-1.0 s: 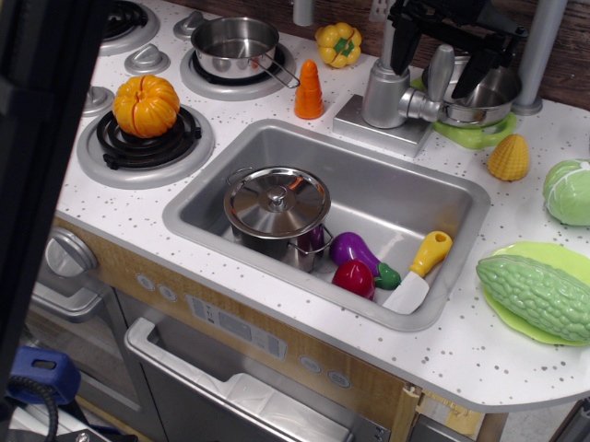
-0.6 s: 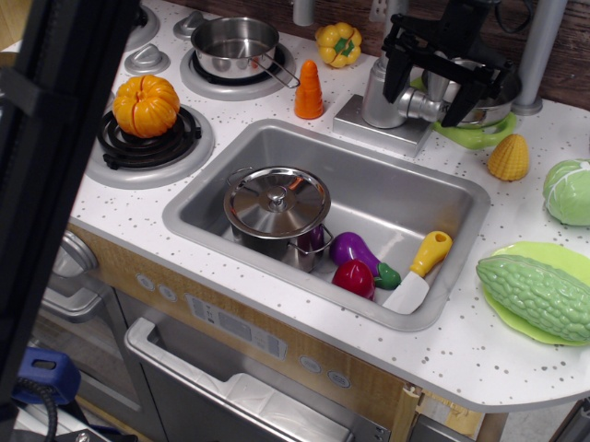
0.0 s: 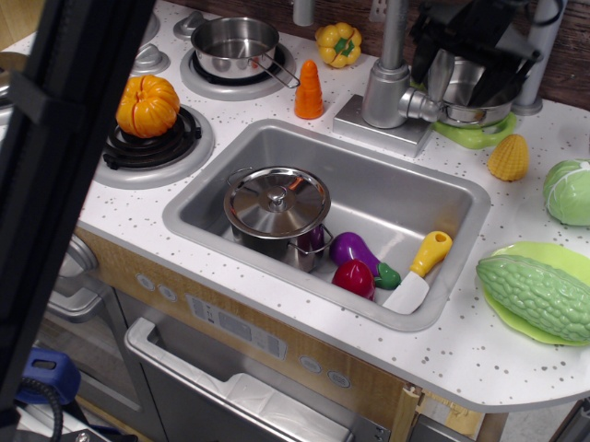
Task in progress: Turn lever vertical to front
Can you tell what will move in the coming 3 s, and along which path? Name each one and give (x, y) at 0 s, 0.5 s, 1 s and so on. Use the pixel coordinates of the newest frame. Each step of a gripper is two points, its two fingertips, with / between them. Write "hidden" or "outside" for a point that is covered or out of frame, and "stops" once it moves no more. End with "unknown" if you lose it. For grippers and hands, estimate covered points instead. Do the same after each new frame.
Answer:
gray faucet lever: (438, 82) (438, 81) (439, 82) (431, 97) (425, 109) (424, 114) (425, 118)
black gripper: (417, 82)/(476, 105) (423, 48)/(476, 68) (431, 55)/(459, 64) (420, 79)/(448, 88) (409, 110)/(437, 118) (406, 123)/(434, 129) (407, 131)/(452, 138)

